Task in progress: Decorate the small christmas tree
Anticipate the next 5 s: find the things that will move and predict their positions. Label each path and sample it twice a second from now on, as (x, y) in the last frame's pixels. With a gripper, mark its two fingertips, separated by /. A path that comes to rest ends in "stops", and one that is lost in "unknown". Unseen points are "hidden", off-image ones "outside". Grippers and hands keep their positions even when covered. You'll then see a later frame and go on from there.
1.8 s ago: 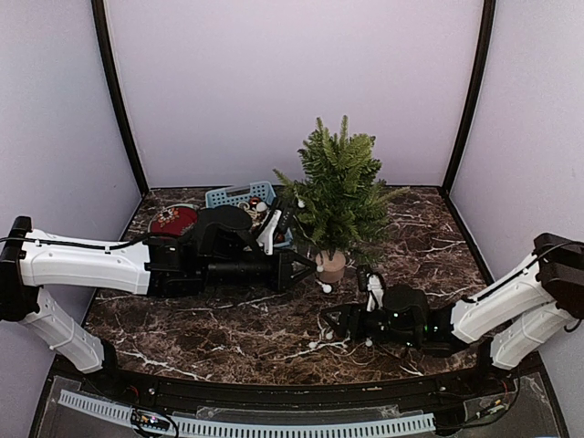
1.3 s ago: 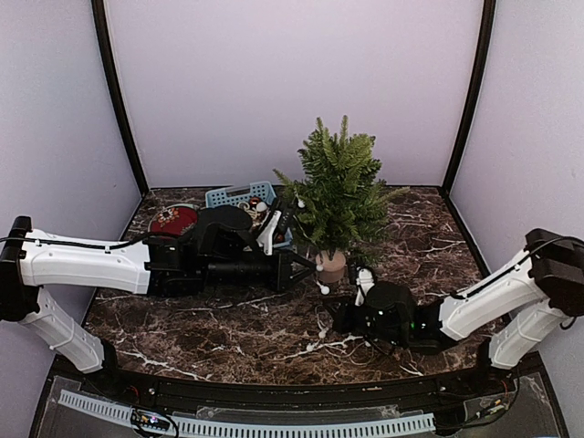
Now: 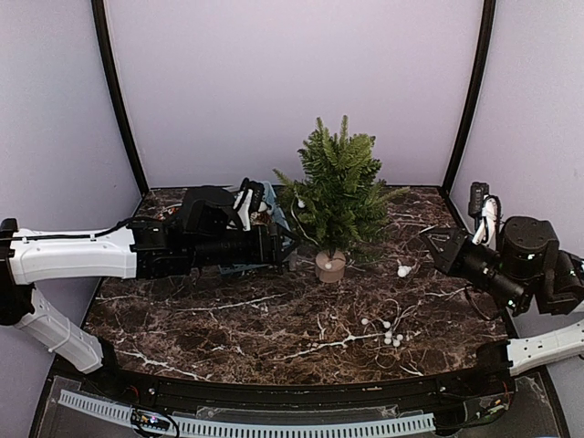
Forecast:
white bulb string lights: (360, 283) (363, 275) (366, 268) (367, 258) (367, 260) (368, 267) (369, 273) (370, 276) (371, 278) (371, 274) (371, 269)
left gripper: (300, 239)/(300, 242) (297, 238)/(297, 241) (294, 237)/(294, 240) (290, 236)/(290, 239) (277, 226)/(277, 229) (263, 214)/(263, 218) (249, 202)/(249, 206) (307, 239)/(300, 240) (346, 267)/(334, 264) (322, 269)/(317, 271) (303, 268)/(302, 272)
right gripper: (420, 235)/(422, 233) (419, 216)/(420, 214) (417, 197)/(419, 195) (414, 182)/(416, 180) (407, 199)/(409, 197) (398, 224)/(400, 222) (390, 250)/(392, 247) (389, 250)/(391, 248) (389, 250)/(391, 247) (395, 243)/(397, 240) (393, 230)/(395, 227)

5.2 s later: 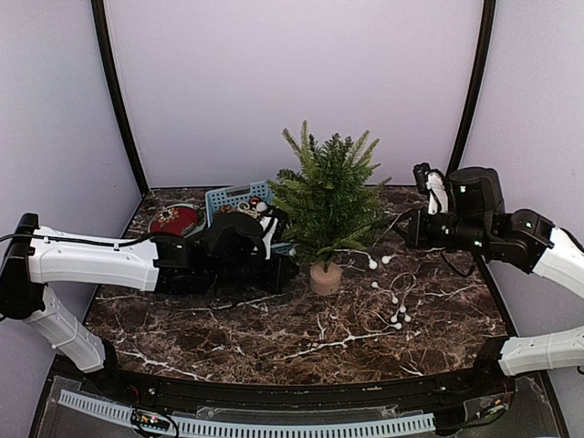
white bulb string lights: (371, 267) (371, 269) (370, 272) (369, 278) (366, 285) (361, 287) (362, 287) (374, 282) (376, 265) (375, 261) (370, 264)
left gripper: (299, 267)/(298, 271) (296, 266)/(295, 270) (293, 265)/(292, 268) (290, 261)/(289, 265) (284, 254)/(283, 258) (272, 239)/(271, 243) (263, 229)/(262, 233) (259, 254)/(259, 257) (268, 264)/(267, 267) (266, 265)/(266, 268) (301, 273)/(299, 276)
right gripper: (391, 225)/(393, 223) (394, 227)/(396, 224) (397, 229)/(398, 226) (383, 242)/(386, 239) (375, 256)/(378, 252) (385, 269)/(391, 261) (387, 283)/(391, 279) (409, 265)/(411, 262) (409, 226)/(411, 224) (395, 216)/(397, 214) (392, 234)/(395, 230)

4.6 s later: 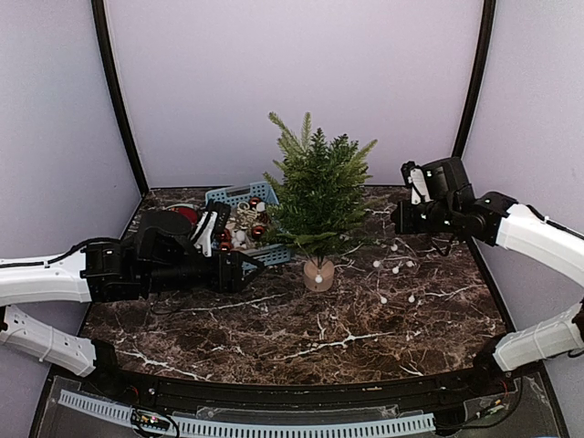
white bulb string lights: (374, 262) (368, 265) (362, 267) (358, 269) (357, 270) (355, 271) (354, 272) (353, 275) (350, 282) (347, 287) (346, 287)
left gripper: (265, 265)/(265, 267) (314, 277)/(313, 280) (364, 289)/(361, 292) (377, 289)/(372, 292) (362, 280)/(355, 281) (347, 272)/(339, 271) (328, 269)/(319, 266) (313, 269)/(305, 268) (295, 266)/(293, 269) (286, 257)/(285, 261) (280, 249)/(279, 252)
right gripper: (391, 217)/(392, 214) (392, 240)/(396, 236) (394, 263)/(400, 257) (394, 273)/(401, 266) (393, 273)/(401, 267) (392, 274)/(401, 268) (393, 280)/(402, 273) (391, 290)/(399, 281) (388, 287)/(392, 282) (378, 286)/(382, 282) (376, 288)/(379, 284)

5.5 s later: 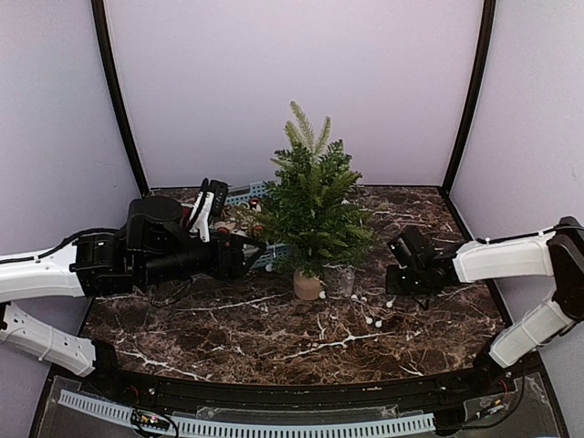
white bulb string lights: (344, 287) (374, 276) (392, 239) (391, 238) (389, 237) (387, 240) (375, 262) (357, 300) (355, 308) (353, 303) (352, 299)
left gripper: (266, 245)/(266, 247) (293, 227)/(292, 231) (371, 272)/(370, 276) (380, 268)/(377, 271) (389, 264)/(383, 266) (391, 265)/(385, 267) (393, 269)/(388, 271) (395, 271)/(391, 273) (393, 267)/(390, 269) (389, 256)/(388, 259) (387, 248)/(386, 251)
right gripper: (387, 288)/(389, 286) (436, 235)/(438, 232) (459, 159)/(460, 156) (453, 151)/(454, 149) (447, 145)/(448, 142) (444, 149)/(446, 146) (437, 192)/(441, 187) (416, 264)/(425, 255) (397, 289)/(407, 282) (389, 305)/(397, 300) (381, 317)/(388, 312)

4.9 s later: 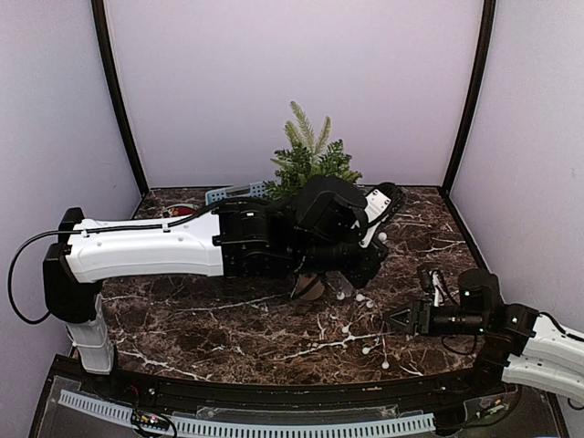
white bulb string lights: (352, 299) (352, 299) (352, 299) (349, 291) (355, 279) (352, 277) (346, 277) (344, 274) (351, 266) (379, 242) (379, 224)
left gripper: (387, 248)/(386, 251) (388, 248)/(387, 250) (387, 244)/(386, 246) (385, 226)/(384, 229) (376, 217)/(376, 219) (373, 217)/(373, 220) (373, 216)/(373, 219) (372, 215)/(372, 217) (371, 212)/(371, 214) (379, 215)/(379, 219) (378, 213)/(378, 217)
right gripper: (383, 318)/(390, 313) (375, 315)/(381, 310) (377, 316)/(381, 312) (387, 322)/(389, 318) (413, 297)/(415, 294) (396, 291)/(402, 285) (370, 298)/(378, 292) (357, 301)/(363, 296) (391, 262)/(394, 259) (429, 174)/(431, 172) (435, 118)/(437, 115)

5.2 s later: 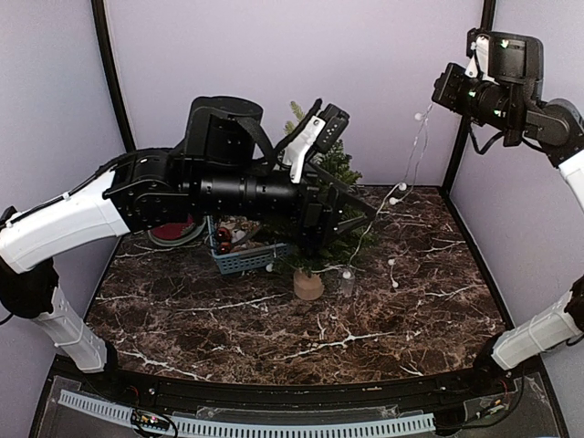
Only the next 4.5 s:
white bulb string lights: (375, 217) (367, 212) (356, 209) (345, 206) (335, 203) (331, 201) (330, 201) (317, 200) (292, 197) (283, 200)
left gripper: (377, 212)/(376, 215) (307, 146)/(307, 150) (248, 104)/(248, 109) (264, 116)/(264, 120) (282, 127)/(281, 130) (291, 127)/(290, 132) (291, 133)/(290, 137) (271, 130)/(271, 133) (230, 119)/(230, 122) (203, 137)/(203, 139)
right gripper: (434, 94)/(436, 91) (416, 87)/(418, 85) (386, 90)/(388, 88) (342, 89)/(343, 88) (299, 89)/(300, 87) (290, 88)/(291, 86) (289, 90)/(290, 88) (298, 86)/(302, 84) (319, 72)/(327, 71) (348, 82)/(358, 80)

